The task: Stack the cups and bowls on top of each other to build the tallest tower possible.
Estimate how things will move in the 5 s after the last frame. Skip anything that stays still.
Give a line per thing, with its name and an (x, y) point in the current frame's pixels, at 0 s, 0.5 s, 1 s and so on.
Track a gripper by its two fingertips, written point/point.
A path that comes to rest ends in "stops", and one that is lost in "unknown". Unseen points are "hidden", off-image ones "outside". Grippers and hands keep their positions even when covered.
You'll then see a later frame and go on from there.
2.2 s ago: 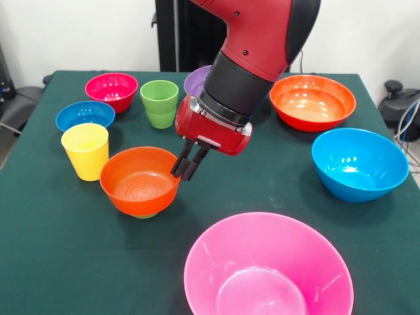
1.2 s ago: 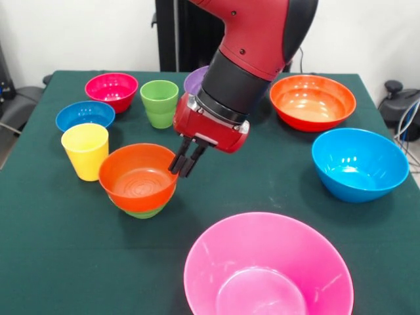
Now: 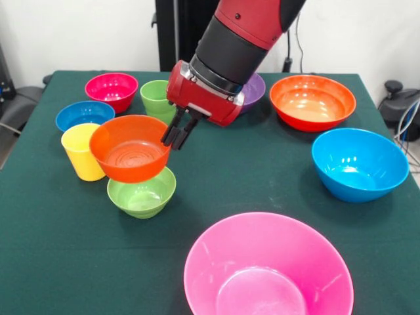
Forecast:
small orange bowl: (130, 149) (130, 152) (133, 156) (133, 153) (134, 152) (133, 153) (131, 155) (128, 151) (128, 152) (128, 155) (127, 158)
small green bowl: (142, 190) (142, 190) (141, 188) (138, 177) (136, 175) (137, 179) (138, 193) stops
gripper: (173, 153)/(173, 153) (172, 157)/(172, 157) (172, 165)/(172, 165) (169, 168)/(169, 168) (170, 167)/(170, 167) (170, 166)/(170, 166) (171, 160)/(171, 160) (170, 153)/(170, 153) (169, 156)/(169, 156) (168, 158)/(168, 158) (168, 162)/(168, 162)

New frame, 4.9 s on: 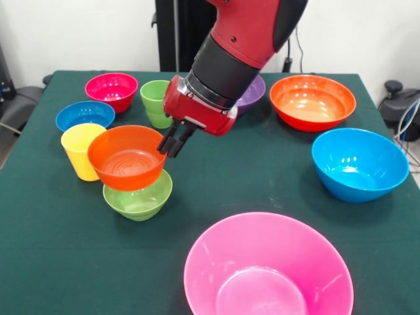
small orange bowl: (127, 158) (127, 159) (127, 159) (127, 159) (126, 161) (126, 161) (126, 161) (126, 164) (126, 171) (127, 179) (128, 181)
gripper: (168, 161)/(168, 161) (168, 162)/(168, 162) (168, 162)/(168, 162) (168, 163)/(168, 163) (168, 163)/(168, 163) (168, 163)/(168, 163) (168, 164)/(168, 164) (169, 166)/(169, 166) (171, 172)/(171, 172) (173, 181)/(173, 181) (173, 183)/(173, 183)

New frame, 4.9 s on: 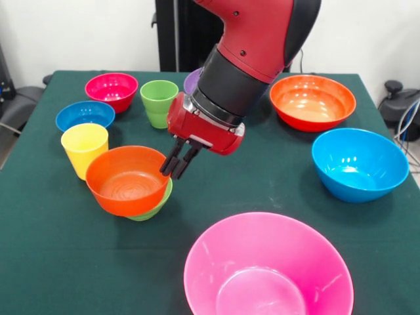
small orange bowl: (128, 181) (128, 180) (129, 179) (132, 170) (134, 164) stops
gripper: (173, 183)/(173, 183) (173, 181)/(173, 181) (174, 180)/(174, 180) (176, 172)/(176, 172) (177, 164)/(177, 164) stops

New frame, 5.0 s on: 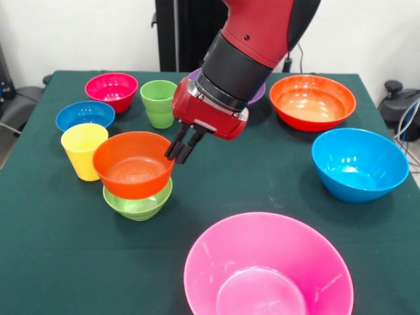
small orange bowl: (133, 165) (133, 166) (133, 166) (137, 183) (136, 183) stops
gripper: (177, 167)/(177, 167) (176, 168)/(176, 168) (176, 168)/(176, 168) (189, 173)/(164, 163) (188, 173)/(163, 163) (188, 173)/(163, 163) (189, 178)/(164, 169) (189, 186)/(165, 178) (182, 187)/(159, 178) (170, 184)/(145, 175) (169, 182)/(144, 172)

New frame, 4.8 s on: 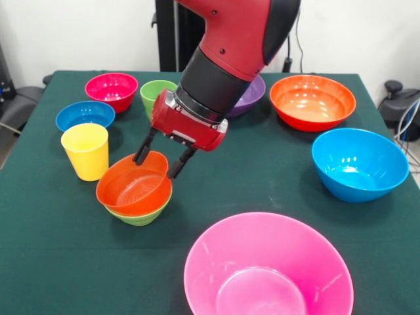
gripper: (169, 182)/(144, 172) (170, 182)/(144, 172) (176, 184)/(151, 175) (185, 190)/(163, 182) (174, 188)/(174, 188) (176, 192)/(176, 192) (185, 196)/(164, 188) (187, 196)/(161, 187) stops

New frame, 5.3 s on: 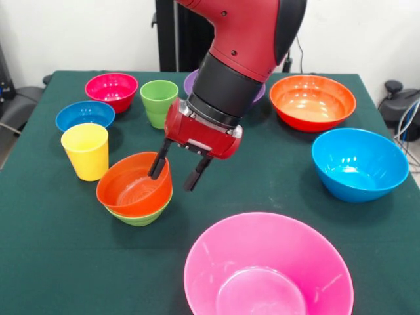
small orange bowl: (135, 186) (135, 186) (135, 186) (132, 184) (128, 182) (127, 181) (127, 181) (127, 181) (131, 173) (126, 179) (126, 179)
small green bowl: (138, 199) (138, 199) (138, 199) (135, 198) (131, 195) (131, 194) (131, 194) (131, 194) (128, 191) stops
gripper: (187, 195)/(161, 186) (188, 200)/(162, 191) (179, 199)/(153, 190) (162, 195)/(136, 186) (160, 195)/(134, 186) (169, 198)/(144, 190) (175, 199)/(150, 192) (175, 199)/(152, 192) (165, 196)/(165, 196) (177, 199)/(153, 192) (176, 198)/(152, 191)

